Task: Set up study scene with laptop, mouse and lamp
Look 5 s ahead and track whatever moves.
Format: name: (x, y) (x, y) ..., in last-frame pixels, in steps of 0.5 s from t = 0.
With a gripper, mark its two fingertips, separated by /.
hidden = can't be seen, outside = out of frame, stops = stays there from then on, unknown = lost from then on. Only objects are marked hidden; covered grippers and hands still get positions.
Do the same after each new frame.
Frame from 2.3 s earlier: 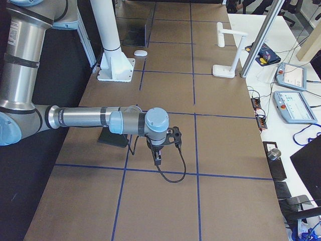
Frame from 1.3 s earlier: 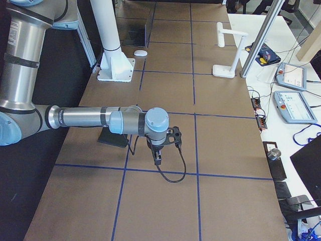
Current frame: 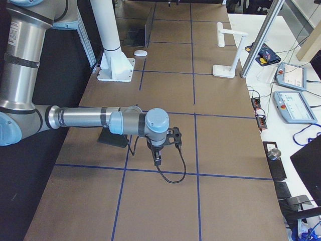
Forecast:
grey laptop: (139, 32) (139, 32) (139, 32) (139, 32) (139, 32) (139, 32) (141, 33) (142, 34) (148, 37) (161, 43) (173, 50)
robot's left gripper: (176, 7)/(169, 8) (166, 13)/(157, 12) (159, 14)/(149, 12) (156, 15)/(146, 12) (154, 18)/(145, 15) (152, 20)/(145, 18) (149, 21)/(149, 21) (151, 20)/(151, 20) (160, 17)/(160, 17) (172, 21)/(171, 20) (186, 29)/(186, 29)

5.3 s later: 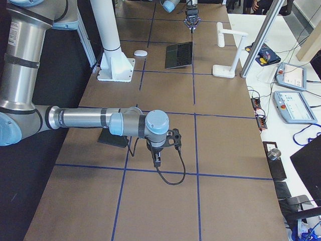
grey laptop: (181, 53) (186, 56) (191, 58) (194, 60) stops
robot's left gripper: (194, 36)/(194, 36) (205, 44)/(204, 44) (209, 43)/(204, 44) (211, 35)/(202, 38) (201, 26)/(190, 29) (190, 19)/(180, 21) (186, 10)/(177, 14) (176, 7)/(172, 12) (173, 7)/(171, 13) stops
robot's right gripper: (154, 146)/(156, 163) (154, 146)/(156, 163) (154, 146)/(156, 163) (154, 146)/(156, 163) (154, 145)/(156, 162) (157, 143)/(161, 160) (159, 135)/(164, 151) (160, 126)/(161, 142) (149, 123)/(148, 137) (132, 126)/(130, 140) (126, 133)/(124, 147)

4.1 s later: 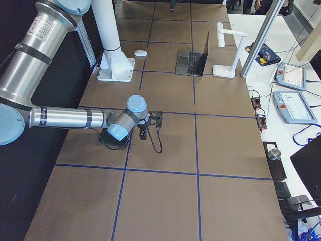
black mouse pad: (114, 137) (114, 137) (114, 137) (114, 136) (114, 135) (115, 133) (125, 120) (145, 108) (166, 96) (182, 88) (191, 84)
robot's right gripper: (144, 124)/(142, 138) (129, 128)/(127, 142) (125, 134)/(123, 148) (122, 138)/(120, 151) (121, 141)/(120, 146) (122, 140)/(122, 140) (132, 129)/(132, 129) (150, 118)/(150, 118) (172, 101)/(172, 101) (193, 90)/(193, 90) (200, 87)/(200, 87)

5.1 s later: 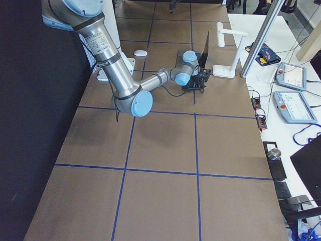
white computer mouse: (140, 53) (140, 53) (140, 53) (140, 53) (140, 53) (140, 53) (140, 53) (141, 53) (142, 52) (144, 52) (155, 59)
robot's left gripper: (173, 9)/(171, 15) (178, 12)/(174, 17) (175, 24)/(171, 28) (164, 37)/(161, 42) (148, 45)/(146, 51) (142, 47)/(140, 53) (140, 49)/(138, 55) (139, 51)/(137, 57) (139, 53)/(138, 57) (142, 51)/(141, 55) (153, 56)/(151, 60)
robot's right gripper: (200, 85)/(199, 88) (196, 83)/(193, 91) (191, 85)/(192, 95) (186, 108)/(190, 120) (172, 137)/(178, 152) (167, 142)/(174, 158) (167, 142)/(173, 158) (166, 143)/(172, 159) (166, 142)/(172, 159) (166, 142)/(172, 159) (162, 145)/(167, 162)

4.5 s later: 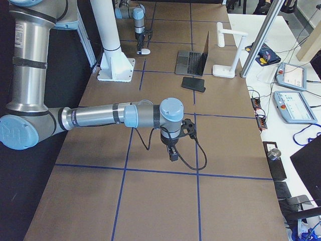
white computer mouse: (143, 52) (155, 59) (166, 66) (176, 73) (185, 80) (191, 84) stops
robot's left gripper: (142, 51)/(141, 55) (152, 56)/(150, 60) (163, 64)/(161, 68) (174, 74)/(174, 79) (185, 81)/(185, 86) (188, 84)/(188, 89) (188, 82)/(188, 89) (187, 79)/(187, 85) (180, 65)/(179, 71) (173, 43)/(169, 49) (172, 26)/(168, 32)
robot's right gripper: (166, 142)/(172, 158) (162, 145)/(167, 162) (161, 148)/(164, 165) (161, 147)/(164, 165) (161, 148)/(164, 165) stops

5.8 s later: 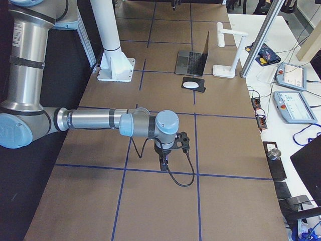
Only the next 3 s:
robot's left gripper: (179, 2)/(175, 7) outside/(173, 1) outside/(170, 1) outside/(168, 0) stops

